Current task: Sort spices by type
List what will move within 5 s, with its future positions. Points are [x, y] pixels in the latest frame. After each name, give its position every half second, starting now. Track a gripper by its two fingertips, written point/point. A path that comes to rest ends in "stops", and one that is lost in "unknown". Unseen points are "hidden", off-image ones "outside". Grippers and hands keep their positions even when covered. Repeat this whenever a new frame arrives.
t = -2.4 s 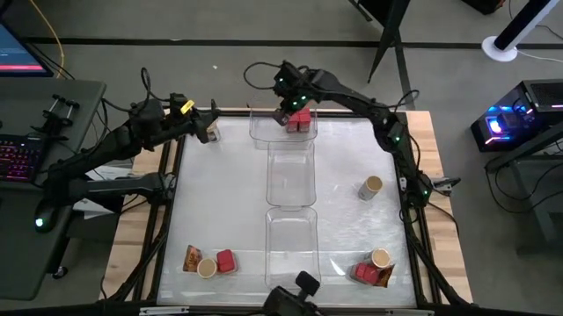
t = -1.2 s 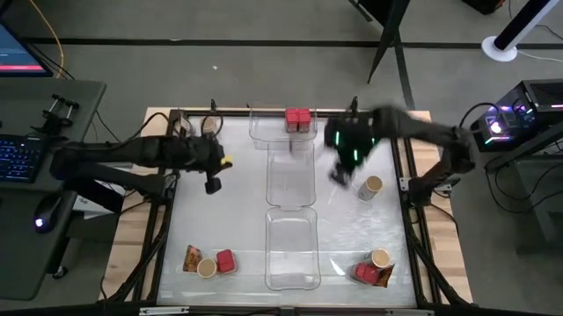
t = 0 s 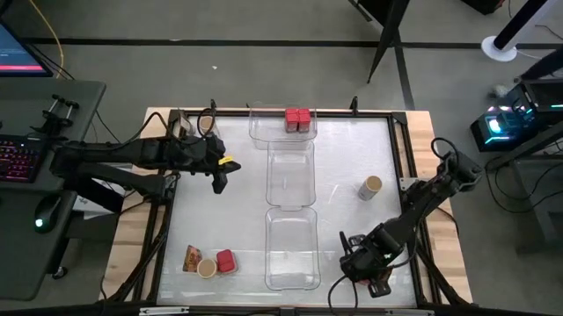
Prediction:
red-lidded spice jar: hidden hidden [340, 192] [337, 193] [337, 193] [337, 194] [325, 162] [308, 119] [303, 123] [307, 124] [311, 125]
robot's left gripper: [241, 166]/[241, 166] [240, 166]/[240, 166] [240, 166]/[240, 166] [232, 160]/[232, 160] [220, 155]/[220, 155] [220, 155]/[220, 155] [222, 139]/[222, 139] [223, 118]/[223, 118] [216, 100]/[216, 100] [221, 103]/[221, 103] [222, 104]/[222, 104]
robot's right gripper: [362, 276]/[362, 276] [334, 224]/[334, 224] [337, 186]/[337, 186] [337, 181]/[343, 178] [331, 191]/[348, 182] [330, 200]/[345, 191] [343, 176]/[354, 169] [303, 120]/[313, 116] [301, 122]/[311, 119] [304, 126]/[315, 125] [306, 126]/[318, 125]

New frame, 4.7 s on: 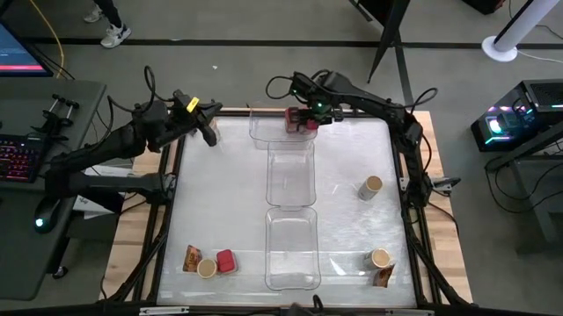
red-lidded spice jar: [309, 124] [311, 126] [311, 126] [310, 126] [310, 127] [307, 127] [305, 127] [300, 127] [296, 128] [297, 128] [301, 129]
robot's right gripper: [304, 125]/[316, 125] [308, 126]/[319, 125] [307, 126]/[318, 125] [305, 129]/[317, 128] [305, 126]/[318, 125] [302, 128]/[314, 127] [300, 129]/[313, 127] [299, 127]/[312, 125] [303, 126]/[316, 123] [274, 131]/[285, 130] [280, 132]/[292, 131]

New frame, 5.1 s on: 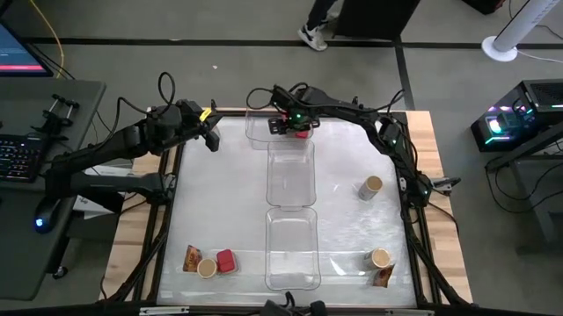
red-lidded spice jar: [226, 262] [226, 262] [226, 262] [226, 262] [226, 262] [226, 262] hidden hidden [210, 203] stops
robot's left gripper: [222, 114]/[222, 114] [221, 116]/[221, 116] [233, 148]/[233, 148] [230, 204]/[230, 206] [225, 263]/[225, 263] [233, 268]/[233, 268] [230, 266]/[230, 266] [228, 236]/[228, 236] [238, 197]/[238, 197] [202, 195]/[202, 195] [194, 194]/[194, 194]
robot's right gripper: [283, 133]/[295, 131] [277, 119]/[289, 117] [278, 134]/[287, 126] [300, 131]/[300, 130] [299, 121]/[299, 121] [299, 120]/[299, 120] [299, 120]/[299, 120] [299, 120]/[299, 120] [299, 120]/[299, 120] [292, 127]/[292, 127] [267, 170]/[267, 170]

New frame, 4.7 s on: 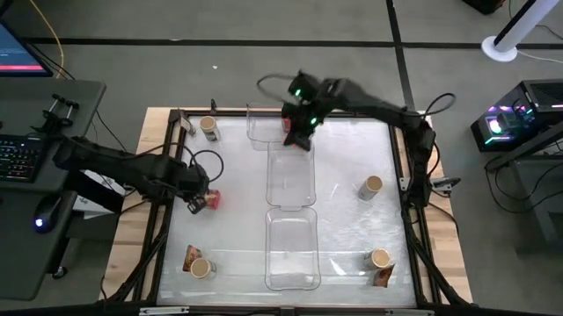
red-lidded spice jar: [208, 199] [209, 200] [223, 197] [236, 194] stops
robot's left gripper: [195, 194]/[195, 194] [195, 194]/[195, 194] [214, 192]/[214, 192] [235, 184]/[235, 184] [236, 186]/[236, 186] [233, 189]/[233, 189] [227, 190]/[227, 190] [224, 193]/[224, 193] [228, 191]/[228, 191] [230, 192]/[230, 192] [224, 191]/[224, 191]
robot's right gripper: [284, 146]/[284, 146] [260, 172]/[260, 172] [260, 175]/[260, 175] [268, 176]/[268, 176] [268, 172]/[268, 172] [268, 170]/[268, 170] stops

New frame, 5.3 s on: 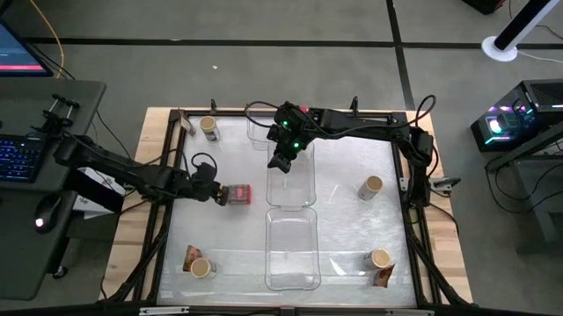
red-lidded spice jar: [238, 194] [238, 194] [235, 192] [229, 189] [229, 189] [229, 189] [229, 189] [229, 189] hidden hidden [255, 146]
robot's left gripper: [228, 189]/[228, 189] [229, 194]/[229, 194] [222, 192]/[222, 192] [216, 192]/[216, 192] [217, 179]/[218, 181] [224, 168]/[219, 183] [230, 182]/[218, 195] [236, 181]/[223, 192] [237, 181]/[224, 191] [234, 181]/[228, 189] [244, 123]/[250, 131]
robot's right gripper: [268, 167]/[268, 167] [268, 166]/[268, 166] [268, 166]/[268, 166] [268, 166]/[268, 166] [267, 156]/[267, 156] [272, 152]/[272, 152] [275, 154]/[275, 154] [276, 155]/[276, 155] [276, 155]/[276, 155] [276, 155]/[276, 155] [294, 131]/[294, 131]

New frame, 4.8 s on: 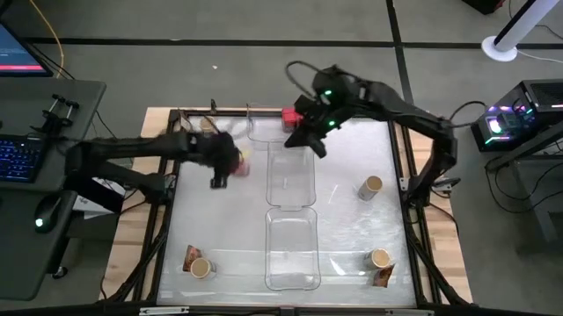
red-lidded spice jar: [239, 164] [280, 118] [286, 117] [288, 121] [289, 125] [288, 126] [280, 129] [275, 131] [274, 131] [276, 131] [281, 131]
robot's left gripper: [234, 158]/[234, 169] [270, 113]/[277, 120] [278, 115]/[287, 119] [278, 124]/[287, 128] [279, 132]/[288, 136] [280, 131]/[288, 136] [279, 131]/[290, 138] [270, 114]/[281, 122] [262, 128]/[263, 129] [264, 129]/[264, 129] [271, 131]/[271, 131]
robot's right gripper: [285, 145]/[285, 145] [298, 123]/[298, 123] stops

